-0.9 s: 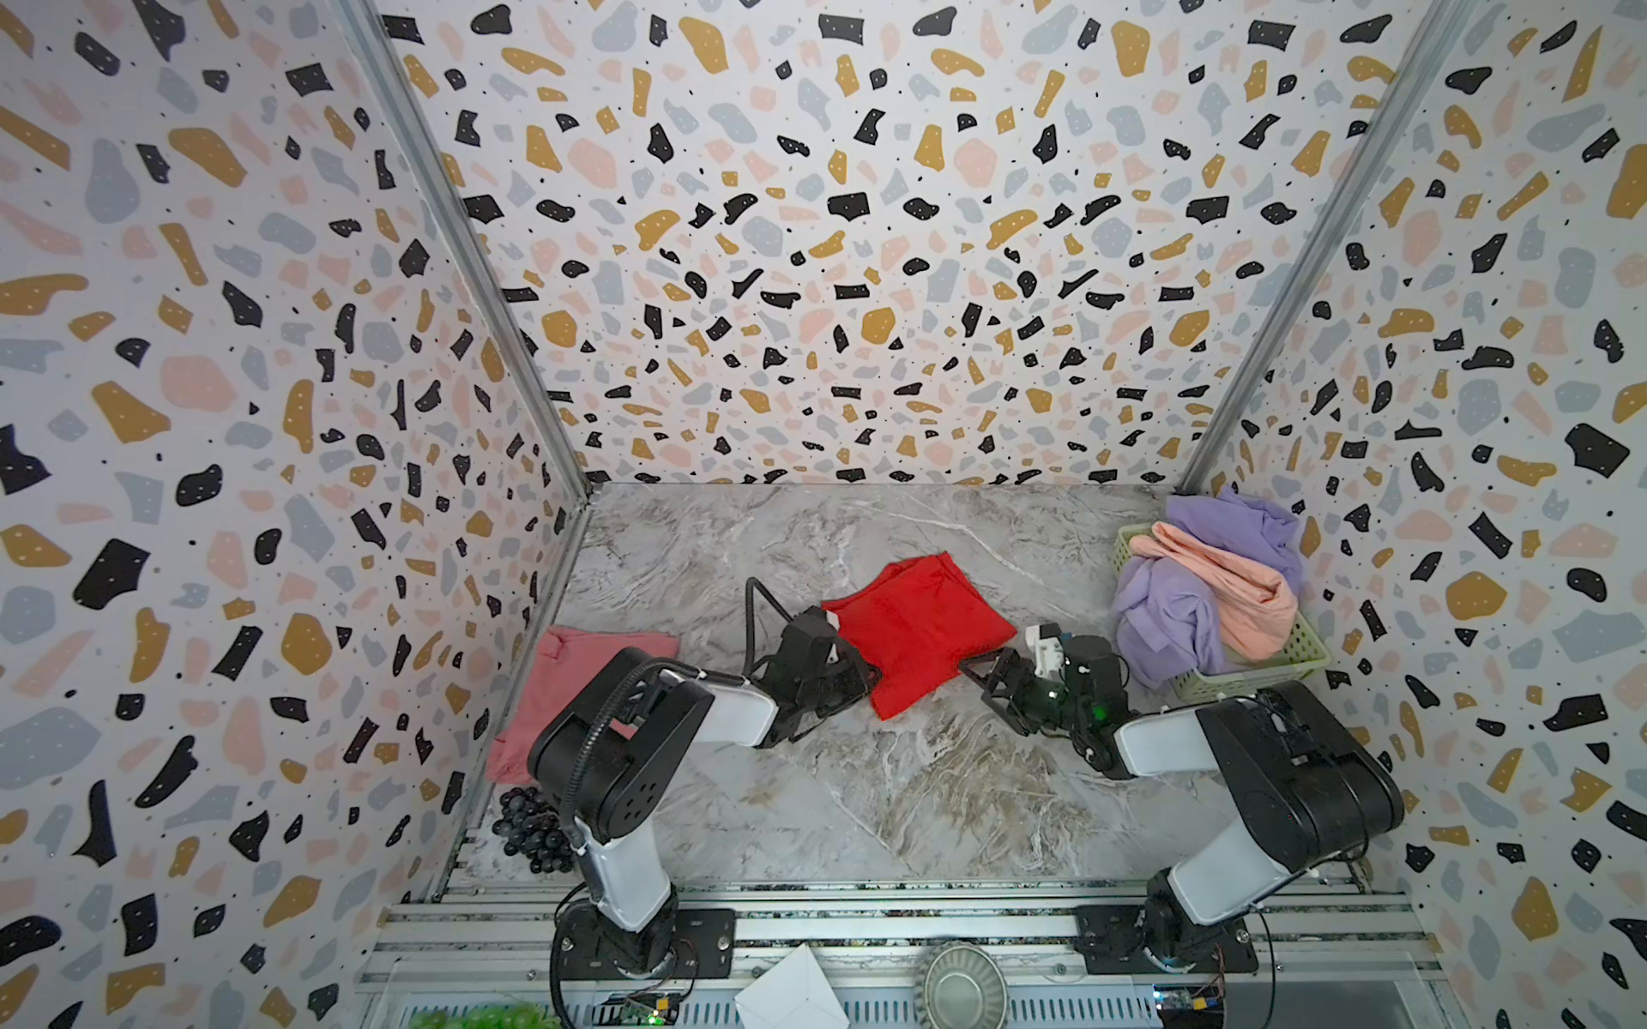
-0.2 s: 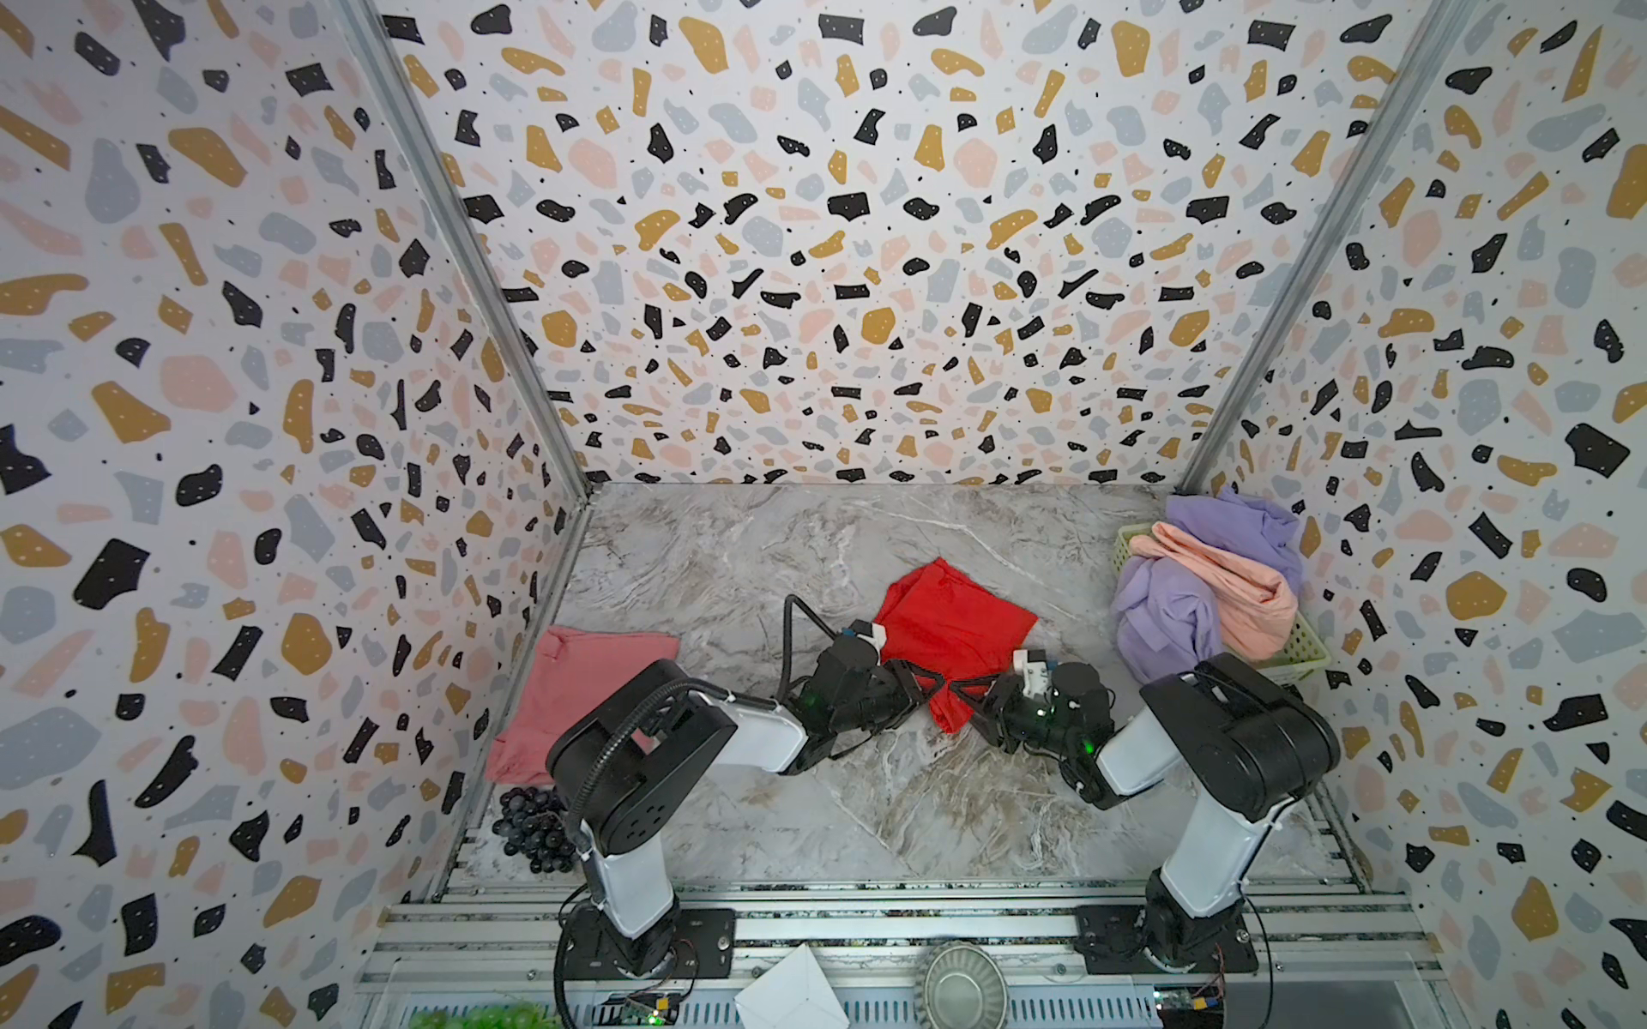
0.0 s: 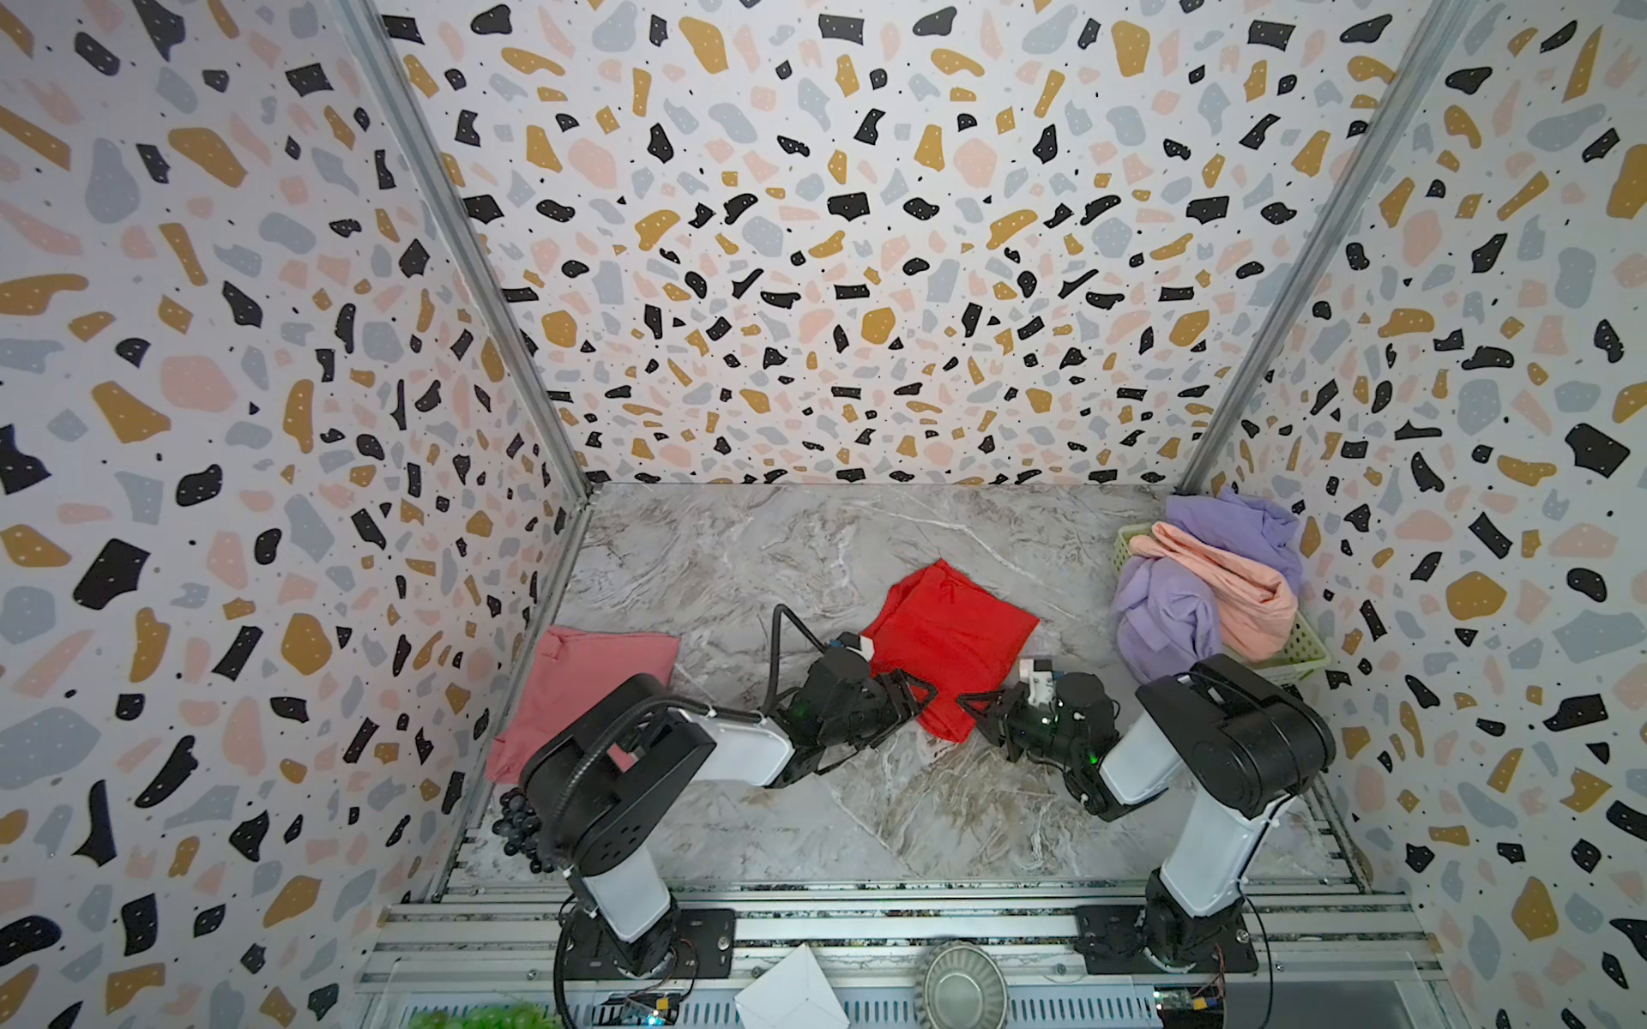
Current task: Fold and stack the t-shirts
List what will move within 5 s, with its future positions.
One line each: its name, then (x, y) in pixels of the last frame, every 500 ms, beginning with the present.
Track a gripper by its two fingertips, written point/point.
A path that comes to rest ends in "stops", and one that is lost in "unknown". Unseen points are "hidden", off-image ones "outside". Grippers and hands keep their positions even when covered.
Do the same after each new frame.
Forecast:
red t-shirt: (944, 641) (946, 641) (947, 641) (949, 641) (951, 644) (947, 647) (870, 651) (755, 654) (733, 632) (691, 689) (653, 713)
robot's left gripper: (910, 711)/(936, 690) (891, 711)/(929, 681) (906, 711)/(928, 669) (915, 715)/(926, 668) (931, 690)/(937, 657) (913, 676)/(913, 675) (842, 642)/(843, 642) (721, 644)/(722, 644) (706, 615)/(707, 615) (677, 656)/(678, 656) (639, 677)/(641, 677)
robot's right gripper: (959, 700)/(959, 702) (959, 667)/(959, 669) (959, 673)/(959, 675) (958, 672)/(959, 674) (959, 671)/(959, 673) (957, 677)/(968, 702) (975, 657)/(1000, 669) (1004, 643)/(1034, 656) stops

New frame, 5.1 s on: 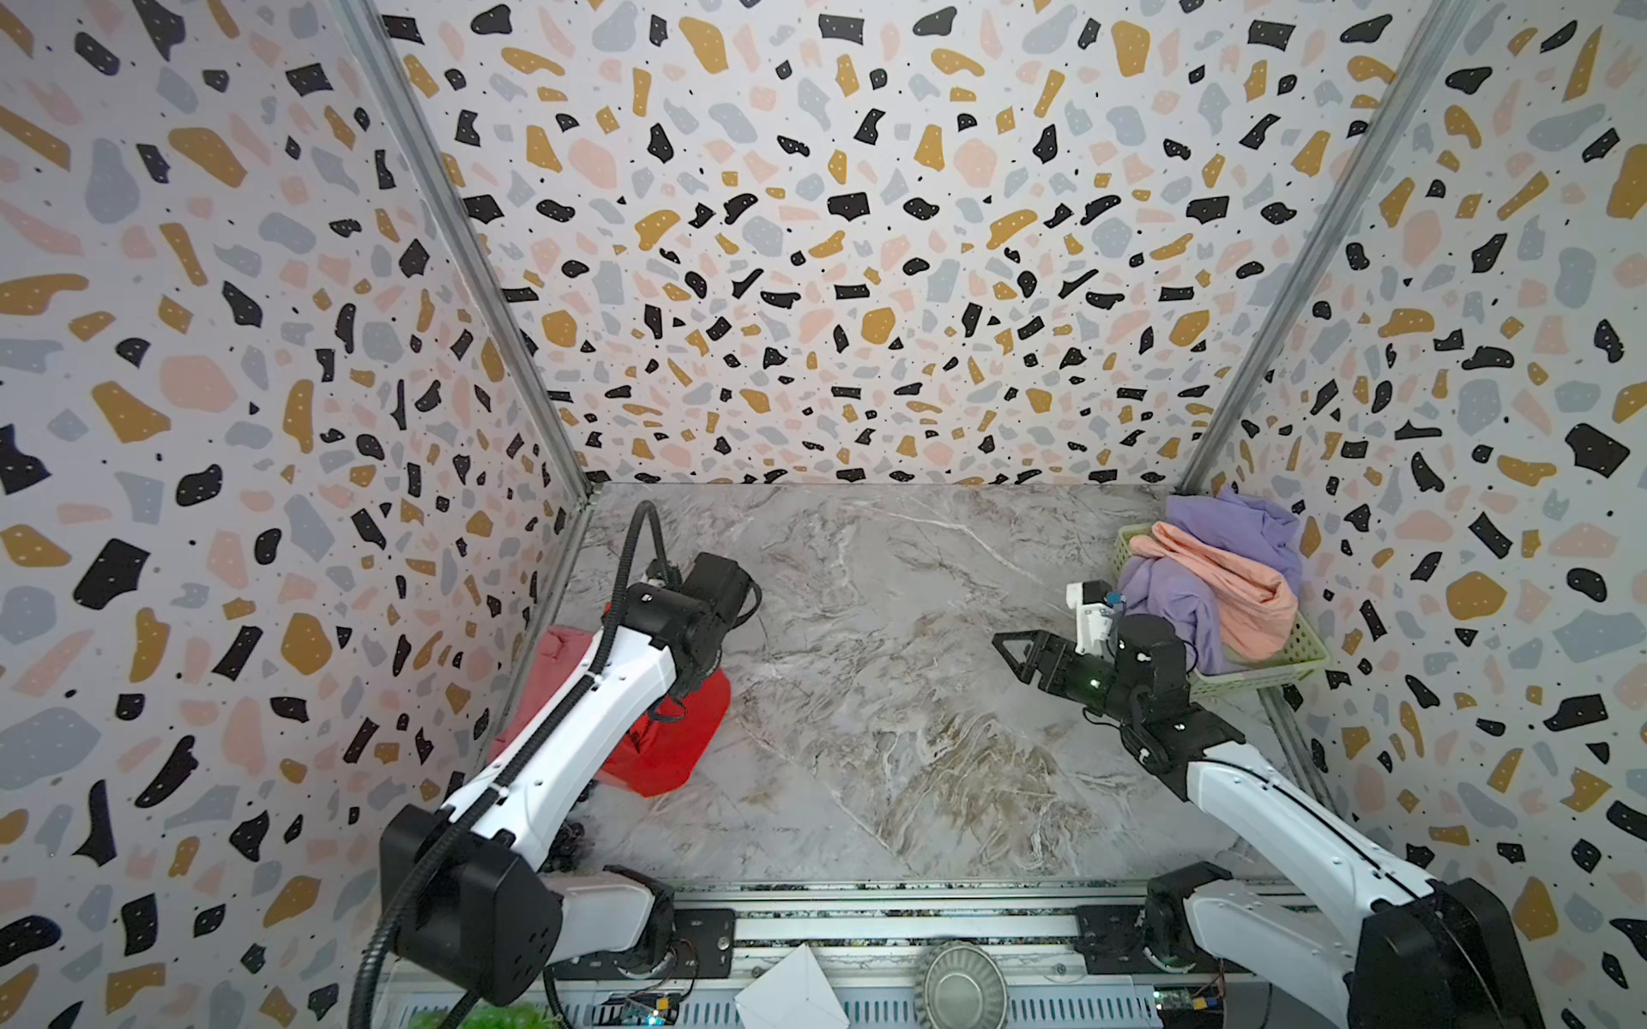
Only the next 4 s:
red t-shirt: (646, 715) (618, 700) (602, 707) stops
robot's left gripper: (631, 669)/(633, 669) (593, 670)/(594, 670) (514, 668)/(577, 671) (536, 632)/(606, 608) (630, 555)/(691, 533) (601, 616)/(669, 599) (593, 658)/(661, 637) stops
robot's right gripper: (994, 639)/(1022, 651) (992, 644)/(1020, 656) (994, 645)/(1025, 659) (1004, 646)/(1037, 662) (1100, 556)/(1161, 575) (1110, 609)/(1175, 622) (1095, 642)/(1159, 650) (1082, 626)/(1144, 630) (1079, 627)/(1142, 630)

